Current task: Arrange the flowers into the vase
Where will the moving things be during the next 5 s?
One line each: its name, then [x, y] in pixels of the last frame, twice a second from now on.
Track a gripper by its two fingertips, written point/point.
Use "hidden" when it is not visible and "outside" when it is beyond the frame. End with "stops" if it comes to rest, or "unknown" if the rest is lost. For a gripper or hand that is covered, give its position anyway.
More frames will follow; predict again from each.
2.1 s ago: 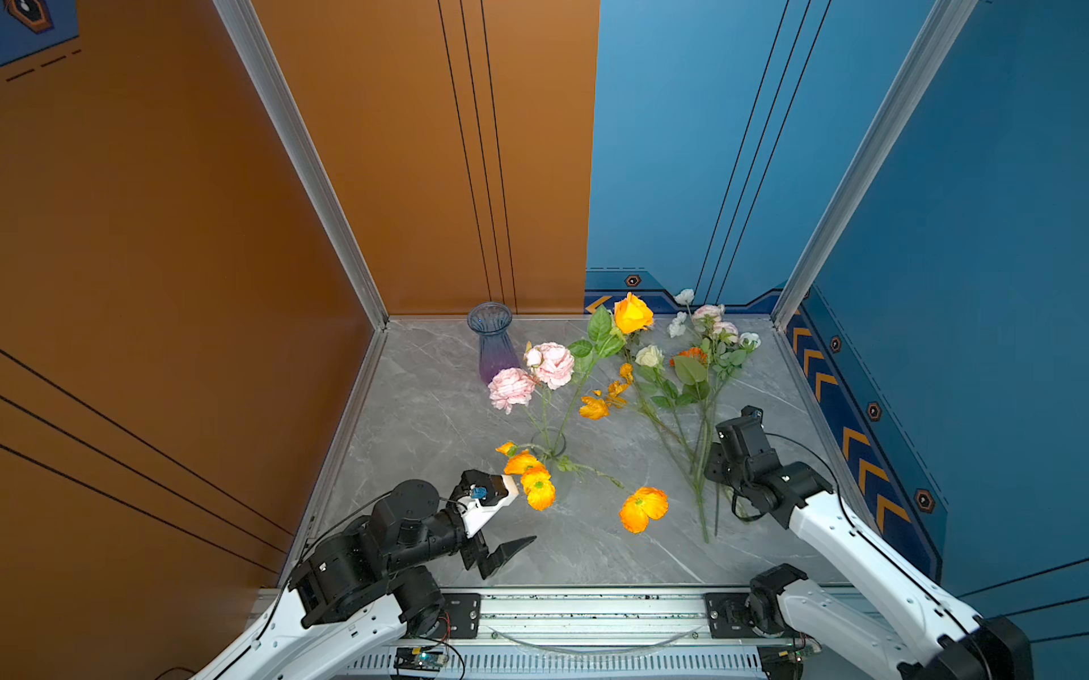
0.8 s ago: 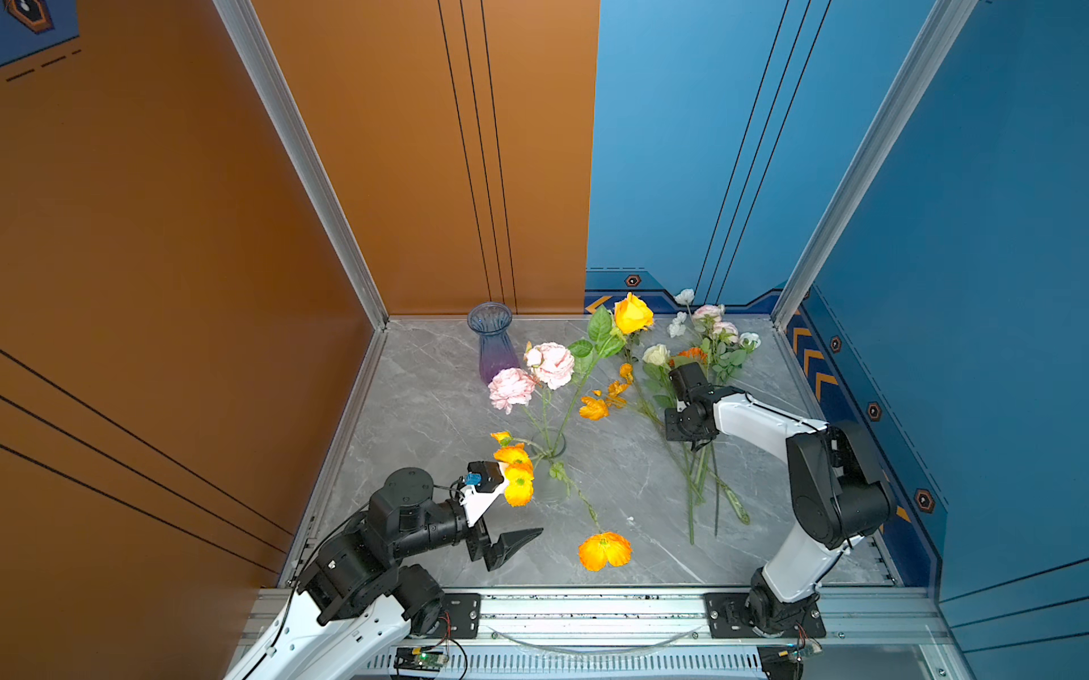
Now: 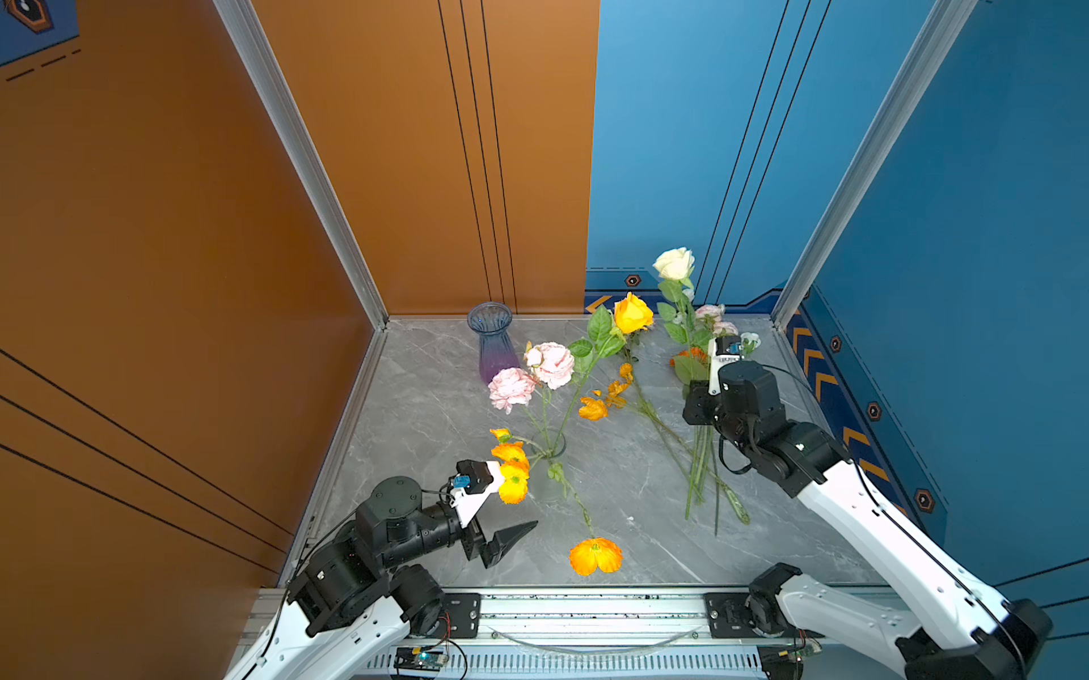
large cream rose: [686, 354] [694, 306] [631, 282] [598, 286] [573, 321] [577, 349] [579, 372] [589, 391] [602, 406] [613, 428] [614, 421]
robot's right gripper: [693, 384]/[694, 384] [687, 368]/[689, 368] [616, 353]/[618, 352] [584, 349]/[586, 348] [564, 391]/[566, 390] [572, 403]/[574, 402] [560, 416]/[575, 411] [563, 439]/[606, 426] [697, 410]/[729, 416] [677, 426]/[692, 427] [657, 433]/[667, 433]

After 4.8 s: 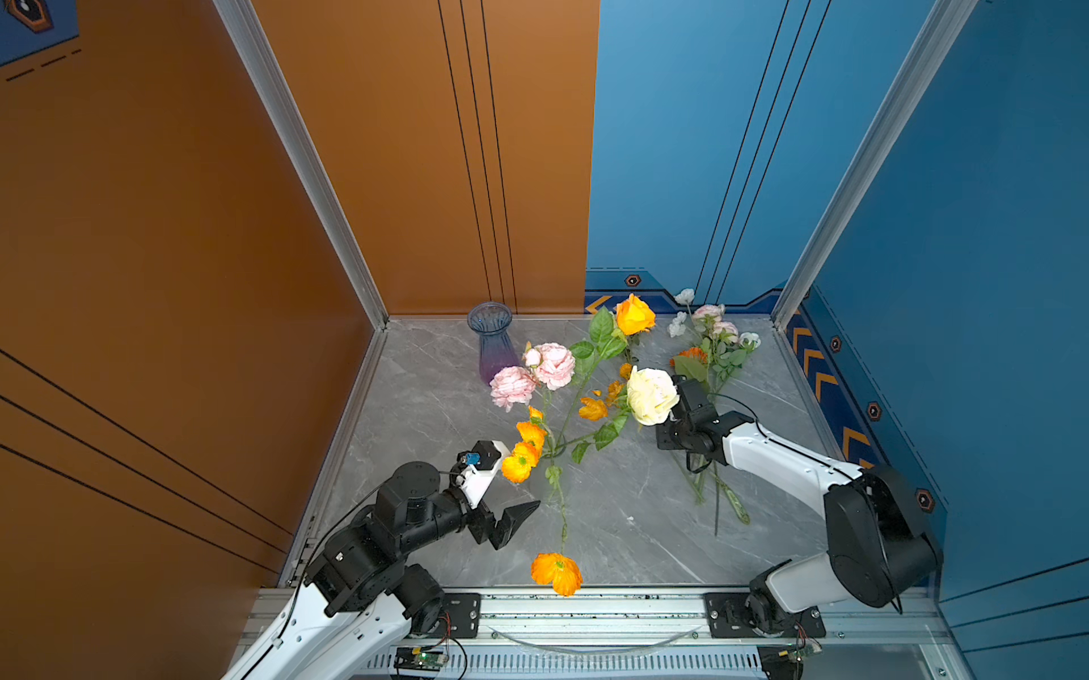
long pink rose spray with bud: [650, 399] [650, 399] [652, 395] [655, 387] [673, 353] [714, 269] [703, 227] [661, 194] [622, 167] [593, 167] [570, 166]
orange poppy stem: [541, 495] [541, 495] [541, 495] [541, 495] [541, 495] [541, 495] [541, 495] [543, 497] [549, 497] [570, 494] [586, 491]
robot's left gripper: [507, 461]/[538, 502] [507, 461]/[538, 502] [507, 461]/[538, 502] [507, 461]/[538, 502] [507, 459]/[538, 501] [501, 457]/[532, 500] [491, 458]/[524, 504] [473, 444]/[508, 497] [493, 332]/[533, 384] [585, 274]/[614, 300] [619, 289]/[625, 296]
robot's right gripper: [663, 431]/[673, 431] [655, 439]/[666, 438] [654, 437]/[660, 437] [657, 433]/[659, 432] [668, 412]/[670, 412] [683, 383]/[685, 383] [664, 386]/[666, 385] [652, 380]/[654, 378] [635, 342]/[637, 341] stops

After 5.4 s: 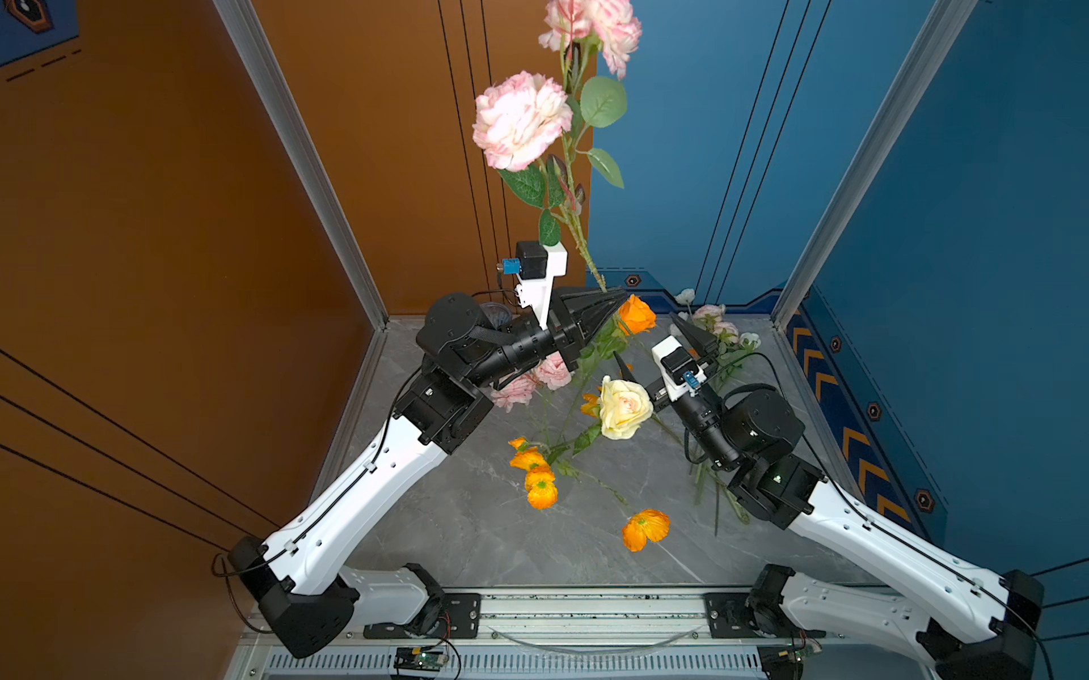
long pink rose spray with bud: [572, 163] [287, 228] [229, 342] [355, 311] [415, 313] [462, 329] [451, 368] [430, 401] [425, 439] [421, 439] [417, 426]
orange poppy stem: [584, 491] [570, 498] [570, 498] [570, 498] [570, 498] [601, 472] [613, 476] stops
robot's left gripper: [623, 292]/[625, 295] [496, 282]/[500, 286] [435, 373]/[439, 376] [473, 398]/[476, 400] [491, 397]/[494, 399] [518, 415]/[520, 417] [529, 425]/[538, 432] [517, 427]/[553, 459] [525, 456]/[560, 488] [534, 444]/[570, 474] [541, 431]/[568, 451]
robot's right gripper: [616, 352]/[669, 315] [671, 378]/[730, 352] [652, 436]/[697, 409] [611, 485]/[644, 452] [598, 491]/[629, 456] [587, 490]/[618, 456] [583, 491]/[614, 457] [584, 492]/[614, 458] [592, 480]/[626, 450] [601, 477]/[635, 450] [605, 482]/[639, 456]

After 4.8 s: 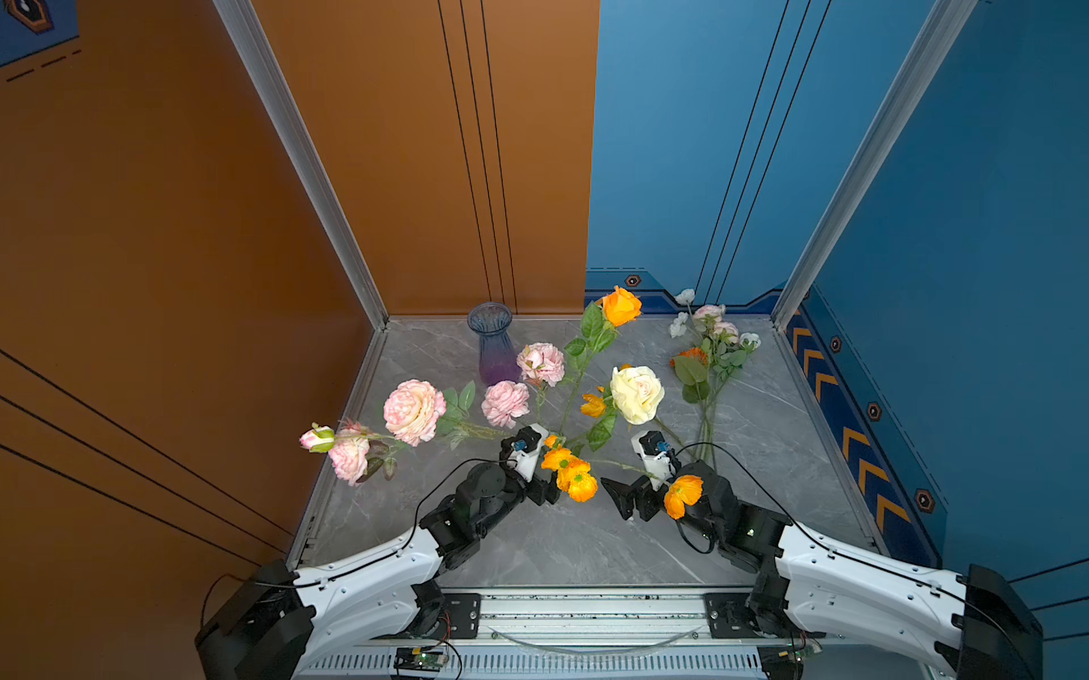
large cream rose: [606, 420] [599, 416] [623, 384] [633, 284] [630, 274] stops
long pink rose spray with bud: [417, 432] [417, 413] [425, 355] [463, 275] [490, 272] [487, 275] [501, 280] stops
clear glass vase: [550, 457] [550, 454] [558, 413] [573, 340] [578, 326] [578, 323] [581, 330] stops
orange rose: [596, 348] [594, 343] [626, 314] [653, 248] [635, 238] [628, 236] stops
short pink peony stem: [528, 396] [529, 391] [543, 345] [558, 263] [563, 258] [561, 257] [566, 267] [568, 266] [568, 262] stops
orange poppy stem: [616, 478] [609, 474] [618, 442] [647, 321] [643, 303] [638, 294] [639, 300] [640, 299] [642, 292] stops
robot's left gripper: [539, 433]/[573, 458] [547, 431]/[572, 452] [553, 388]/[579, 411] [567, 310]/[594, 327] [571, 301]/[596, 314] [571, 299]/[595, 311] [575, 305]/[598, 316] [575, 304]/[598, 315] [572, 290]/[605, 307] [569, 299]/[603, 316] [560, 311]/[597, 329]
robot's right gripper: [602, 480]/[637, 453] [606, 481]/[640, 455] [624, 402]/[660, 387] [608, 392]/[642, 378] [592, 411]/[624, 389] [593, 407]/[627, 387] [594, 407]/[627, 386] [592, 410]/[626, 390] [593, 410]/[627, 390] stops

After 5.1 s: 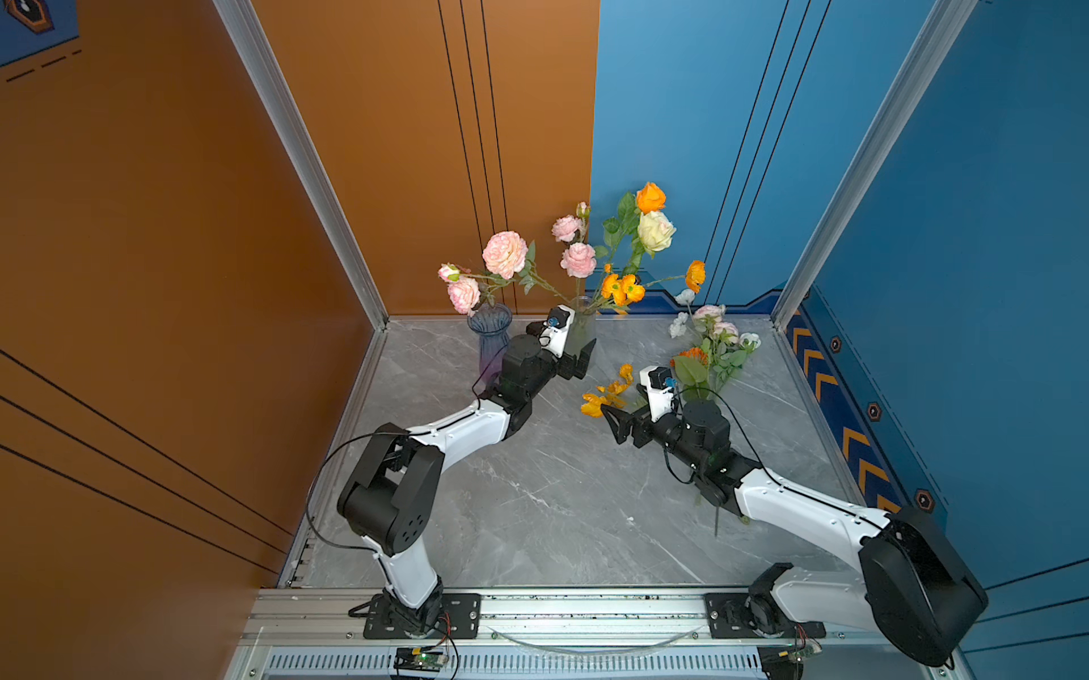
purple-blue glass vase: [495, 345] [495, 345] [495, 345] [495, 345] [497, 344] [509, 351] [546, 399] [577, 440] [584, 454] [582, 461] [578, 465]
robot's left gripper: [558, 320]/[595, 340] [493, 362]/[537, 377] [469, 363]/[511, 370] [473, 335]/[513, 339] [478, 320]/[517, 325] [489, 321]/[514, 325] [516, 359]/[543, 369] [578, 418]/[601, 441] [583, 430]/[604, 455] [572, 422]/[603, 459] [561, 430]/[592, 469]
robot's right gripper: [602, 406]/[636, 387] [604, 414]/[639, 394] [592, 427]/[626, 403] [591, 428]/[624, 404] [588, 430]/[620, 405] [588, 432]/[619, 407] [605, 415]/[641, 394] [669, 441]/[713, 443] [684, 460]/[730, 468] [696, 436]/[741, 452] [710, 418]/[747, 436]

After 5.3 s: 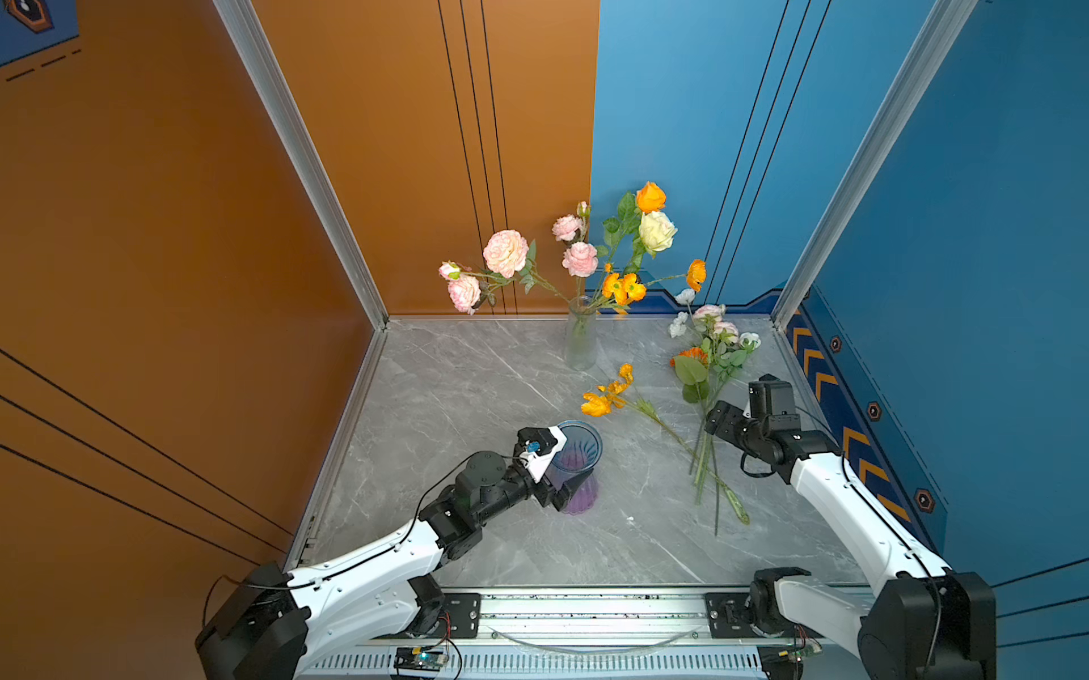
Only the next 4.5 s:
small white flower: [721, 389] [721, 389] [721, 389] [721, 389] [721, 389] [721, 389] [721, 389] [720, 389] [718, 385] [744, 352]
robot's left gripper: [560, 429]/[590, 469] [553, 448]/[582, 486] [519, 463]/[553, 501] [614, 398]/[634, 459] [613, 422]/[624, 480] [613, 409]/[626, 466] [613, 409]/[626, 466] [613, 409]/[626, 466] [614, 410]/[626, 469] [597, 408]/[610, 473]
robot's right gripper: [709, 416]/[745, 434] [707, 416]/[744, 434] [713, 413]/[745, 430] [718, 403]/[735, 414] [713, 401]/[722, 408] [708, 401]/[714, 405] [707, 402]/[712, 406] [704, 403]/[708, 405] [706, 403]/[707, 404] [726, 378]/[727, 379]

